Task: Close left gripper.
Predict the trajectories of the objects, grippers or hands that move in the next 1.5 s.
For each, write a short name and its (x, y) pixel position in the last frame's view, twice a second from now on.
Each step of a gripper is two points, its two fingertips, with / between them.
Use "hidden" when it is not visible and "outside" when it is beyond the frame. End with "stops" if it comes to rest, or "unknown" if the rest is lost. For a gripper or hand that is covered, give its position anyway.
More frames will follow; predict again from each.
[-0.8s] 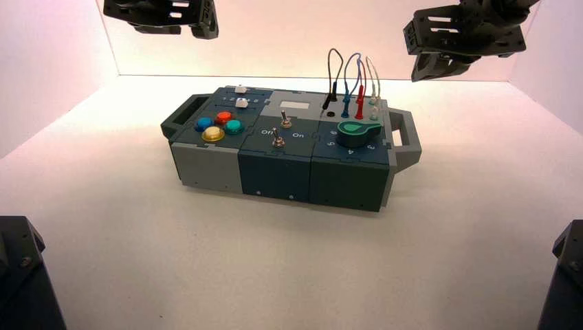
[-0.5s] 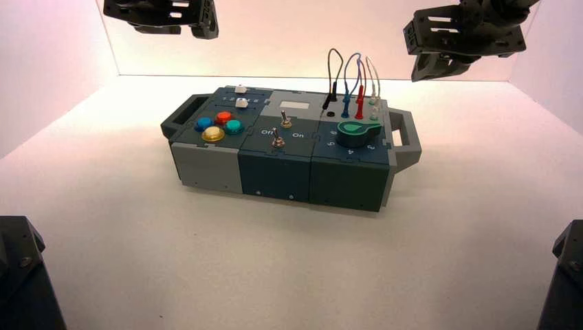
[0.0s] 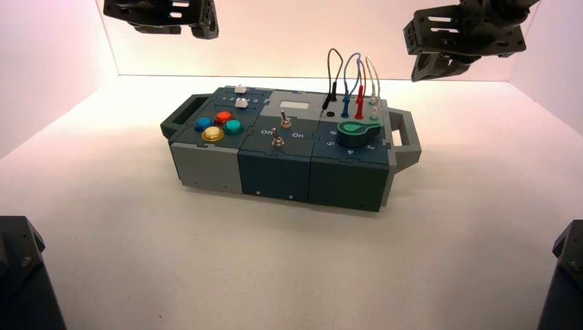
robot's left gripper: (166, 28)/(228, 34) (172, 29)/(225, 35) (198, 29)/(199, 29) (198, 30)/(199, 30)

